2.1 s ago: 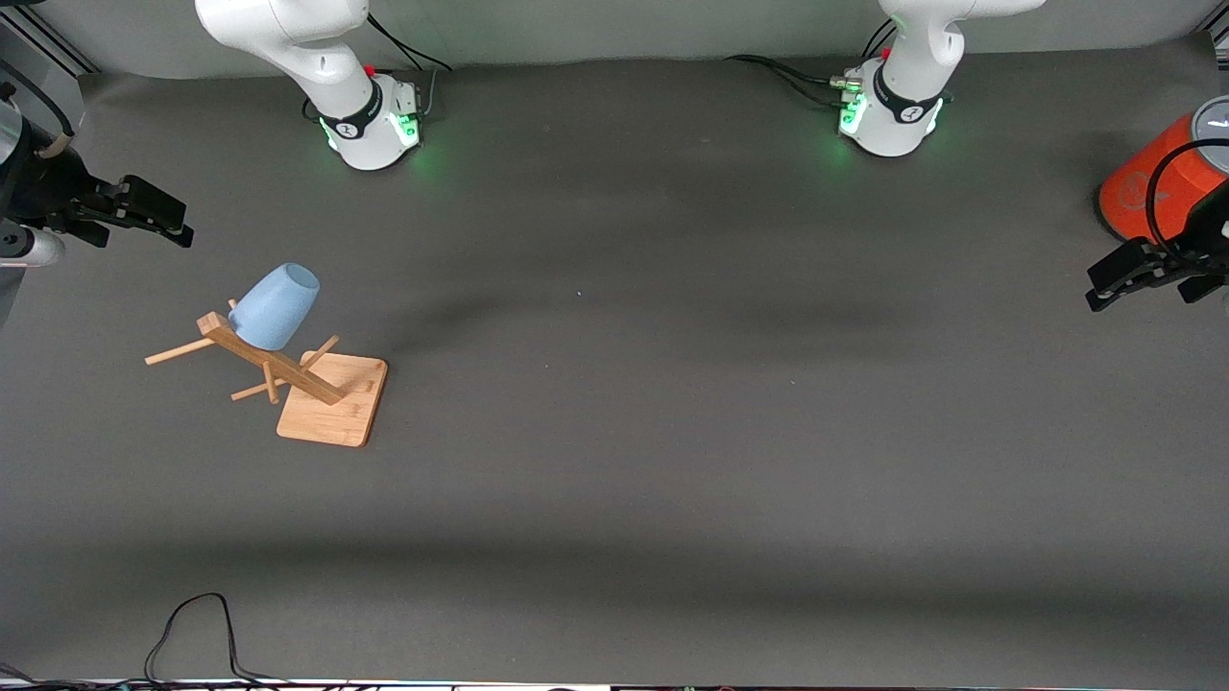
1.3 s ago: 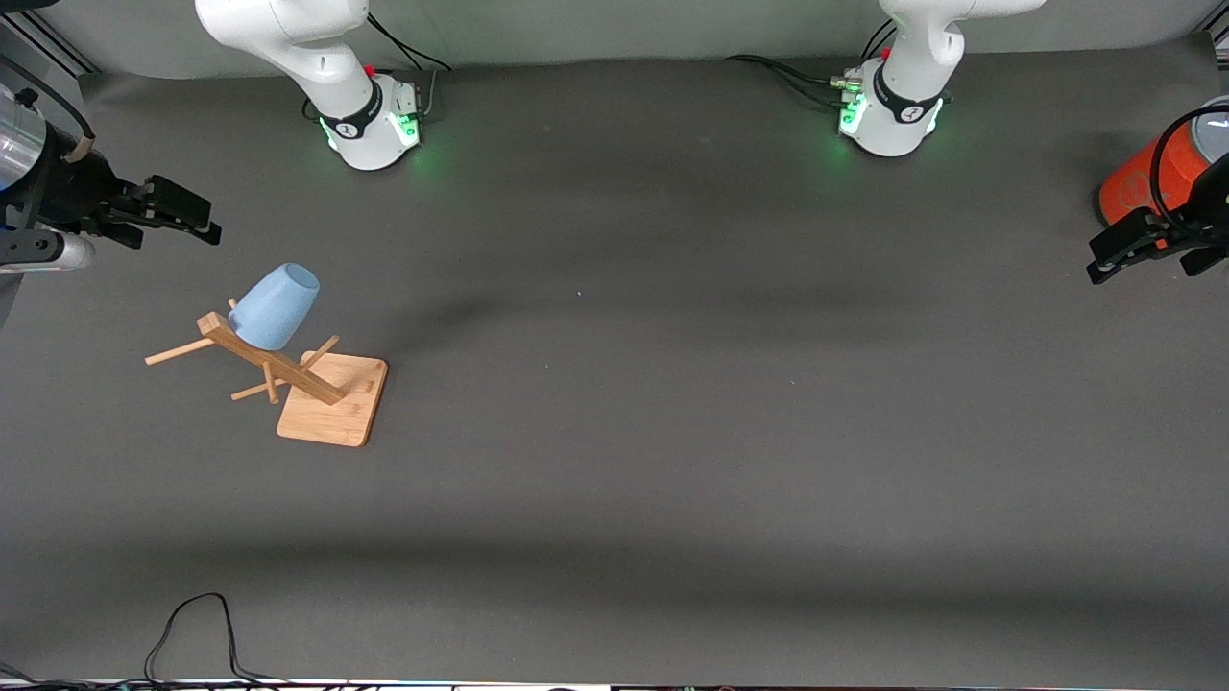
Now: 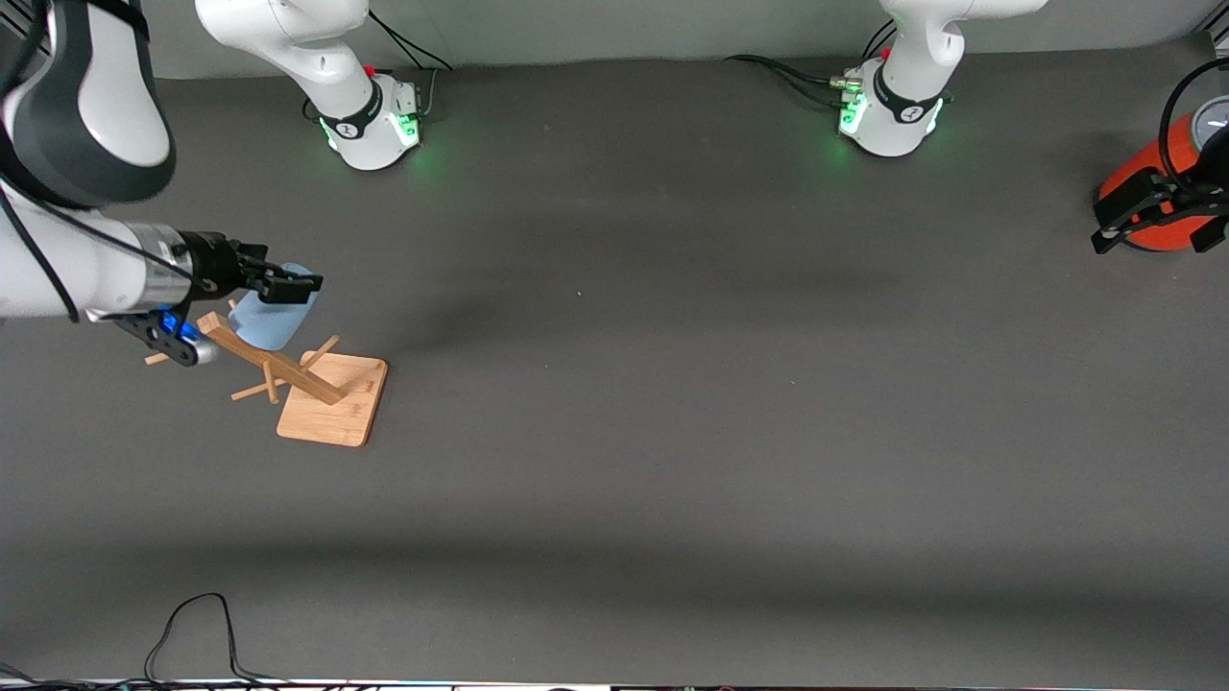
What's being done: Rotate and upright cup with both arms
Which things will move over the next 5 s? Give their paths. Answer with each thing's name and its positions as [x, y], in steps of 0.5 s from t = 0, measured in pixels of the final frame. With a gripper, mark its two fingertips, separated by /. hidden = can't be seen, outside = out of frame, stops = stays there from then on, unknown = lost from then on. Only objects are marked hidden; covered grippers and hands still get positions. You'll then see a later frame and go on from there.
light blue cup: [275, 307] [278, 309] [282, 312] [281, 314] [280, 313] [282, 305] [286, 293] [315, 270] [403, 254] [538, 276] [648, 325]
robot's right gripper: [266, 253]/[317, 281] [278, 272]/[325, 303] [287, 279]/[329, 312] [293, 283]/[326, 308] [293, 281]/[326, 306] [299, 272]/[332, 297] [303, 257]/[337, 281] [324, 236]/[358, 262] [397, 210]/[436, 230] [543, 255]/[587, 268] [645, 304]/[686, 313]

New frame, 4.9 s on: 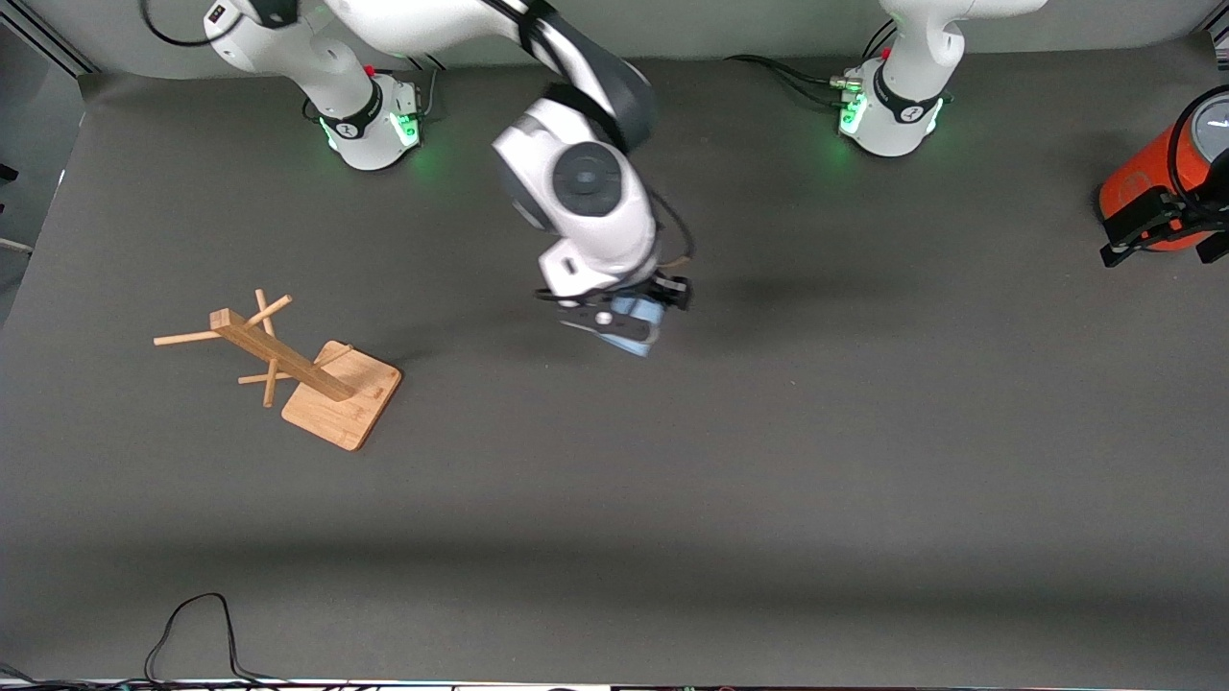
light blue cup: [636, 321] [685, 342] [699, 355] [706, 347] [705, 346] [700, 349] stops
robot's left gripper: [1109, 259]/[1200, 255] [1107, 260]/[1198, 256] [1084, 273]/[1171, 270] [1073, 282]/[1158, 280] [1068, 280]/[1151, 277] [1038, 288]/[1093, 261] [928, 323]/[966, 270] [841, 359]/[862, 300] [781, 374]/[792, 319] [733, 389]/[738, 338] [700, 362]/[702, 331]
robot's right gripper: [627, 296]/[668, 307] [663, 332]/[702, 328] [670, 358]/[700, 340] [680, 348]/[716, 322] [655, 342]/[695, 313] [511, 311]/[566, 283] [344, 309]/[413, 282] [190, 283]/[260, 264] [169, 256]/[234, 247] [172, 246]/[237, 239] [173, 246]/[238, 240]

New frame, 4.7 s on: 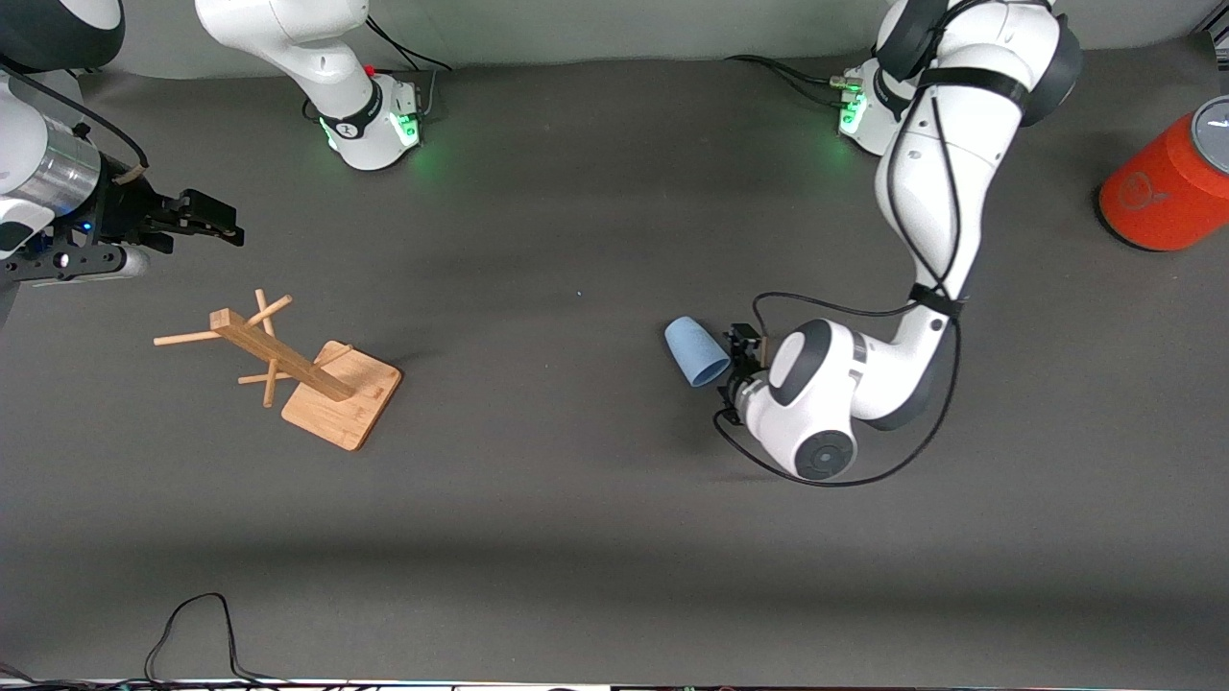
light blue cup: [695, 353] [691, 353] [687, 353] [686, 364] [666, 351] [666, 331] [660, 323] [649, 321] stops
robot's left gripper: [722, 385]/[727, 336] [699, 353]/[700, 335] [692, 339]/[693, 333] [685, 344]/[684, 339] [663, 337]/[663, 332] [665, 308]/[664, 303] [653, 300]/[652, 296] [649, 307]/[649, 300] [656, 322]/[657, 285] [656, 310]/[669, 261] [750, 316]/[792, 266]
robot's right gripper: [173, 246]/[238, 239] [172, 246]/[237, 240] [171, 246]/[236, 240] [182, 255]/[248, 248] [232, 288]/[297, 277] [224, 292]/[289, 283] [223, 292]/[289, 282] [226, 290]/[292, 279] [223, 291]/[289, 280] [170, 260]/[243, 247] [148, 252]/[224, 239]

